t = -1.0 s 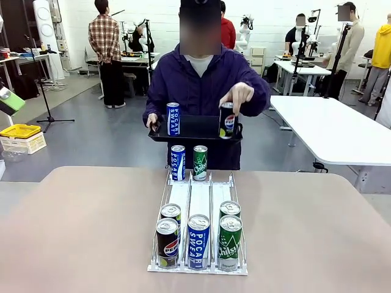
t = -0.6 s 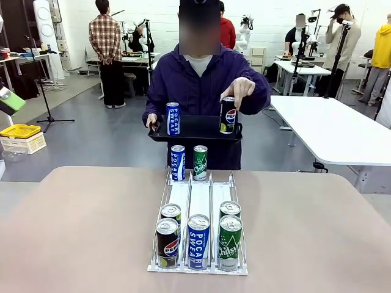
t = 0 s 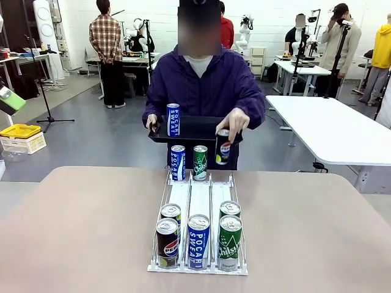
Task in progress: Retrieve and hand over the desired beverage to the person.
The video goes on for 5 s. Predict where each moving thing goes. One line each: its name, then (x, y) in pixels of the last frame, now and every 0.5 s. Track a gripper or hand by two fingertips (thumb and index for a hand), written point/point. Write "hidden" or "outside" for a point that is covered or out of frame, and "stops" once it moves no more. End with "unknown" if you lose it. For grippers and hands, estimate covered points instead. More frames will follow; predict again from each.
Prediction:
black Pepsi can: (223, 147) (223, 150) (223, 153) (223, 155) (223, 158) (223, 161) (222, 164) stops
blue Pocari Sweat can: (173, 120) (174, 119) (176, 118) (177, 117) (178, 116) (180, 116) (181, 115) (182, 114) stops
black serving tray: (195, 129) (197, 129) (198, 128) (200, 128) (201, 127) (203, 126) (204, 126) stops
hand on the left: (153, 123)/(155, 131) (155, 122)/(156, 131) (156, 122)/(157, 130) (157, 121)/(158, 129) (158, 120)/(159, 128) (159, 119)/(160, 128) (160, 118)/(161, 127) (161, 117)/(162, 126) stops
hand on the right: (217, 131)/(231, 142) (221, 129)/(233, 140) (226, 127)/(235, 138) (231, 125)/(238, 136) (235, 123)/(240, 134) (240, 121)/(242, 132) (244, 119)/(244, 130) (248, 118)/(246, 129) stops
robot's left gripper: (21, 108)/(17, 113) (22, 108)/(18, 113) (22, 108)/(18, 113) (73, 134)/(59, 130) (97, 145)/(77, 138) (97, 145)/(77, 138) (111, 149)/(86, 143) (98, 141)/(77, 136) (123, 143)/(93, 142) (126, 144)/(95, 143) (131, 144)/(98, 144)

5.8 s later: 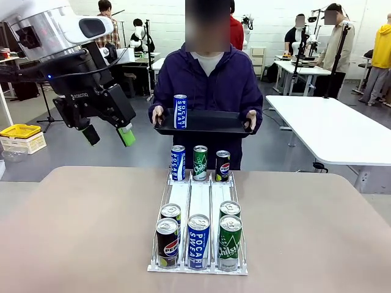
robot's left gripper: (129, 144)/(98, 144) (130, 145)/(98, 145) (162, 185)/(126, 183) (166, 196)/(130, 194) (167, 197)/(131, 195) (174, 207)/(138, 203) (177, 223)/(141, 217) (180, 228)/(146, 222) (181, 230)/(147, 224) stops

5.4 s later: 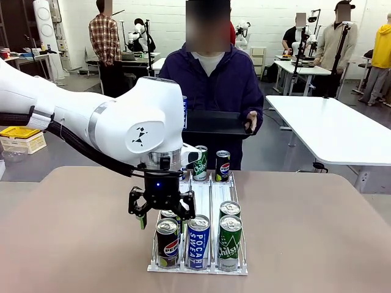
black Pepsi can: (167, 243) (165, 242) (165, 243) (155, 237) (138, 217) (144, 174) (153, 146) (156, 145) (156, 145) (158, 143) (171, 138)
black Pepsi can: (171, 227) (171, 227) (171, 227) (170, 235) (169, 243) stops
blue Pocari Sweat can: (181, 113) (181, 113) (181, 112) (180, 111) (179, 109) (177, 113) (175, 115) hidden hidden hidden (159, 142)
black serving tray: (205, 124) (205, 124) (205, 123) (204, 122) (204, 120) (204, 123) (201, 135) (194, 153) (191, 155) stops
hand on the left: outside outside outside outside outside outside (147, 123)/(146, 135) (136, 140)/(136, 154) (132, 144)/(131, 159) stops
hand on the right: (247, 117)/(246, 128) (248, 117)/(246, 128) (248, 116)/(247, 127) (249, 115)/(247, 126) (249, 113)/(247, 125) (253, 114)/(251, 127) (256, 122)/(254, 139) (255, 138)/(254, 157) (252, 140)/(251, 159) stops
robot's left gripper: (178, 232)/(150, 229) (172, 238)/(155, 236) (171, 238)/(157, 237) (171, 239)/(149, 234) (145, 215)/(119, 207) (153, 163)/(126, 157) (164, 136)/(138, 133) (165, 136)/(139, 133) (165, 136)/(139, 133) (165, 136)/(139, 133) (180, 126)/(158, 119)

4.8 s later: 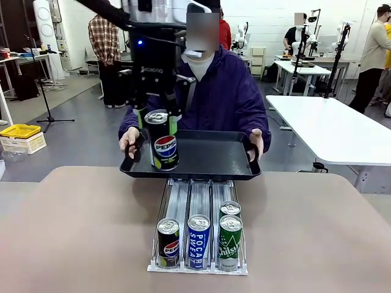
black Pepsi can: (162, 140) (185, 134) (202, 135) (209, 146) (209, 158) (210, 155) (212, 141) (219, 124) (245, 113) (279, 110) (304, 107)
blue Pocari Sweat can: (159, 142) (159, 141) (159, 141) (158, 140) (158, 145) (158, 145) (161, 133) (170, 119) (201, 110) (245, 110) (283, 111)
black serving tray: (191, 155) (191, 155) (191, 154) (191, 154) (190, 157) (190, 157) (193, 146) (199, 131) (221, 123) (253, 119) (278, 117)
hand on the left: (132, 143)/(132, 158) (133, 142)/(133, 157) (133, 141)/(133, 155) (132, 140)/(132, 155) (131, 143)/(131, 159) (133, 144)/(132, 159) (135, 134)/(135, 148) (144, 121)/(144, 134) (172, 116)/(173, 127) (217, 118)/(224, 130) (263, 120)/(270, 129)
hand on the right: (252, 140)/(251, 161) (254, 141)/(252, 161) (254, 141)/(253, 161) (253, 140)/(252, 161) (250, 139)/(250, 164) (246, 136)/(251, 163) (247, 126)/(251, 150) (249, 114)/(253, 134) (256, 111)/(262, 123) (265, 105)/(274, 114) (277, 102)/(291, 108)
robot's left gripper: (170, 134)/(146, 129) (194, 120)/(173, 115) (212, 130)/(193, 125) (216, 142)/(199, 137) (222, 140)/(193, 132) (221, 140)/(192, 132) (222, 133)/(193, 125) (193, 104)/(164, 98) (124, 149)/(97, 139) (109, 158)/(81, 146) (110, 159)/(83, 147)

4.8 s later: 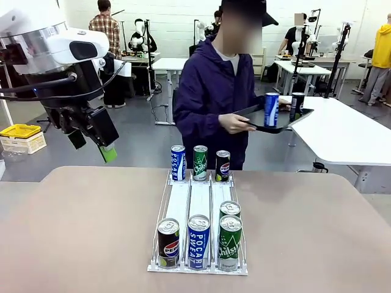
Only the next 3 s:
black Pepsi can: (297, 107) (313, 107) (328, 113) (343, 120) (349, 123) stops
blue Pocari Sweat can: (271, 110) (301, 112) (324, 119) (347, 127) (356, 130) stops
black serving tray: (271, 117) (289, 117) (309, 124) (329, 131) (338, 134) stops
hand on the left: (248, 120)/(255, 129) (287, 121)/(292, 129) (316, 131)/(321, 139) (346, 141)/(349, 149) (358, 146)/(360, 154) stops
hand on the right: (277, 101)/(288, 109) (277, 102)/(294, 106) (291, 109)/(306, 111) (306, 116)/(317, 116) (312, 119)/(322, 118) stops
robot's left gripper: (110, 159)/(83, 147) (110, 159)/(83, 147) (110, 159)/(83, 147) (77, 135)/(60, 126) (11, 127)/(12, 127) (3, 121)/(4, 123) (2, 122)/(3, 124)

